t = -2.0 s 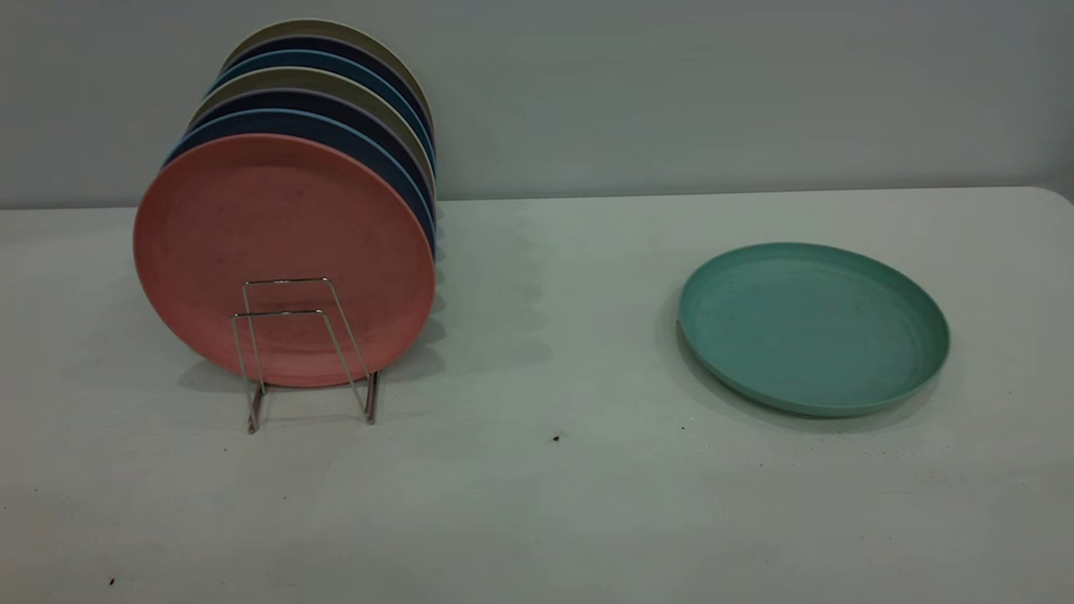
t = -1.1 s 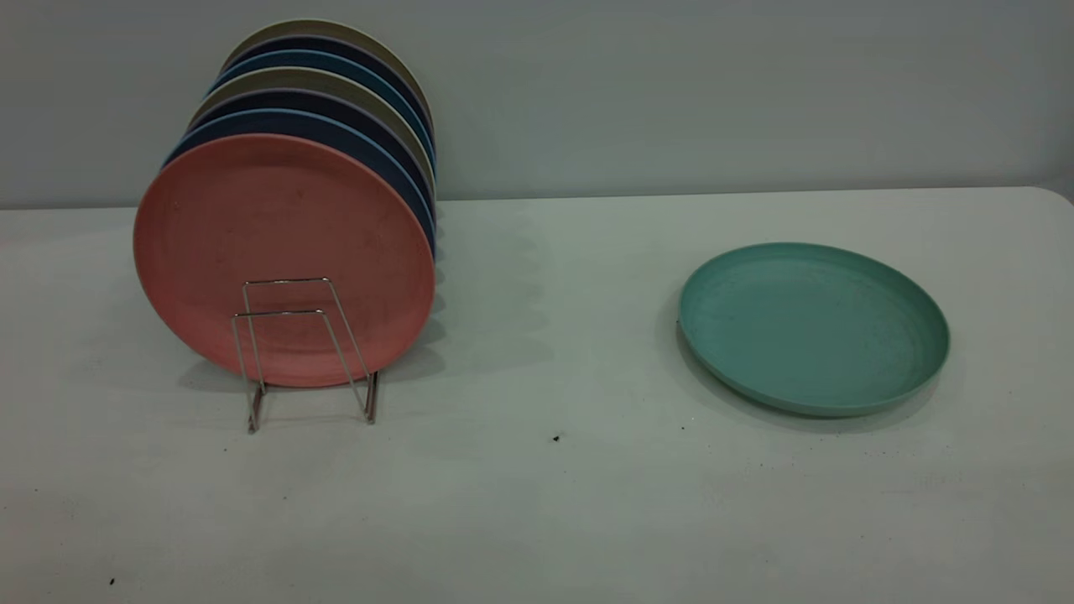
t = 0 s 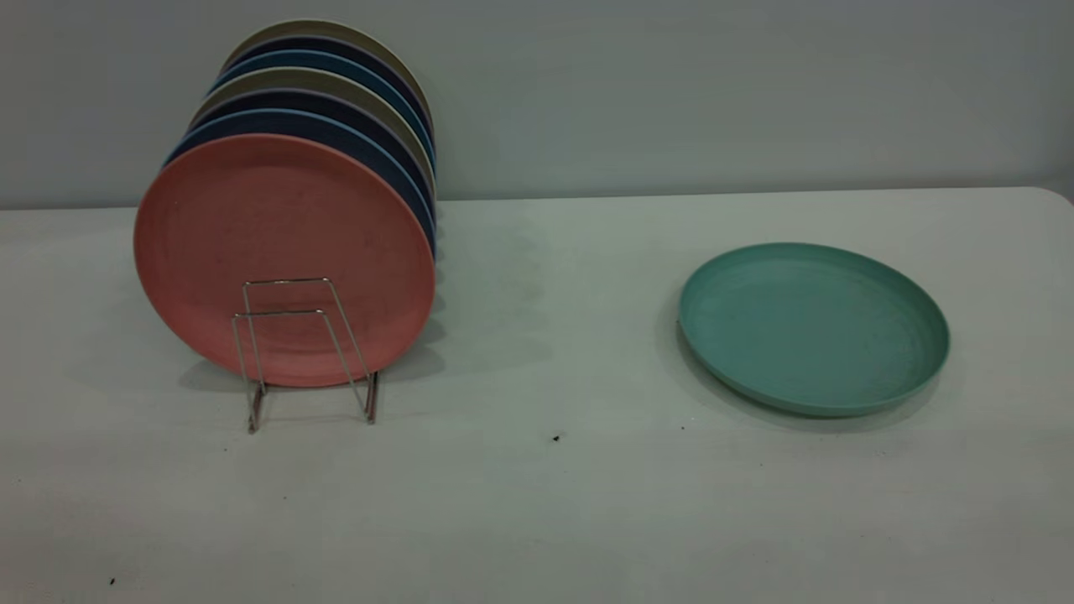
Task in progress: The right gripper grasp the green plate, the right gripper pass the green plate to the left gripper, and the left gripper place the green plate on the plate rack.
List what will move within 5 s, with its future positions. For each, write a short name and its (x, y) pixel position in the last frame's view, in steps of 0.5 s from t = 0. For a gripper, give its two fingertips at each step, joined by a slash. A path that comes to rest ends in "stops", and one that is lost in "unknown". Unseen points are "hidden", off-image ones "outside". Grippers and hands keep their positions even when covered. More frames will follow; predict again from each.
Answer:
green plate: (814, 327) (814, 327) (814, 327) (814, 327) (814, 327) (814, 327) (784, 320) (730, 293) (692, 287) (654, 281) (514, 192)
robot's left gripper: outside outside (7, 79)/(71, 66) (322, 156)/(375, 143) (495, 242)/(551, 240) (499, 241)/(555, 240) (499, 242)/(556, 241) (509, 263)/(566, 256) (544, 260)/(590, 248) (562, 249)/(572, 246) (483, 160)/(491, 161)
robot's right gripper: outside outside (952, 209)/(1021, 225) (933, 292)/(994, 313) (944, 313)/(990, 345) (912, 344)/(950, 375) (888, 346)/(893, 350) (836, 302)/(838, 303) (758, 283)/(759, 284) (757, 236)/(768, 244) outside

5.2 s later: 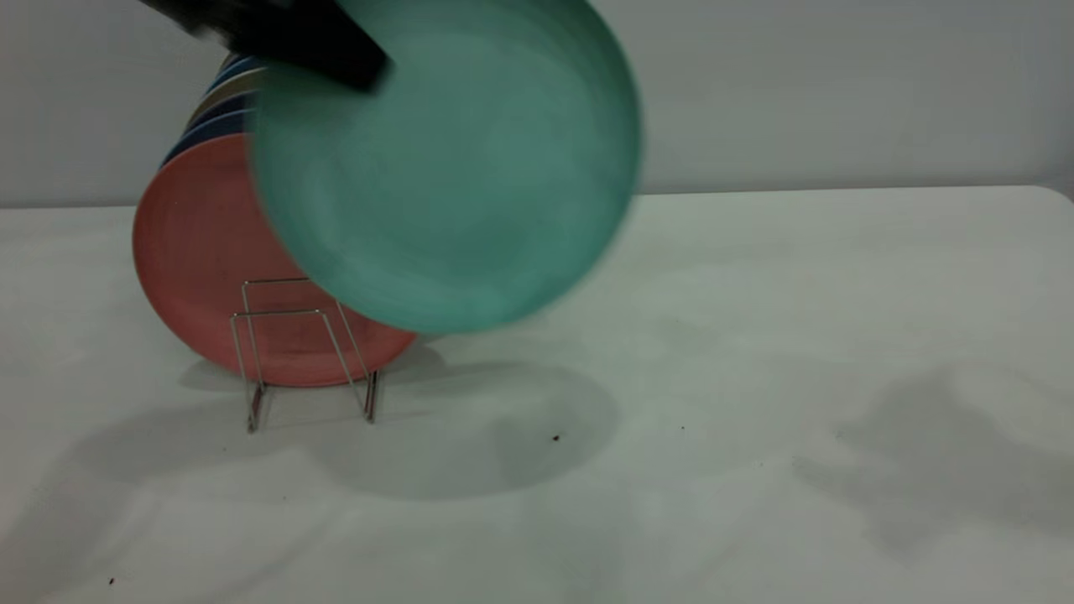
green plate: (445, 148) (232, 112) (171, 130) (191, 127) (201, 147) (211, 170) (222, 209) (240, 270) (255, 290) (265, 294) (265, 294)
robot's left gripper: (366, 65)/(370, 67) (188, 10)/(187, 20) (156, 15)/(153, 28) (172, 5)/(169, 18) (185, 48)/(183, 60) (192, 67)/(189, 78) (208, 105)/(203, 125) (211, 111)/(204, 140) (208, 98)/(205, 145) outside outside

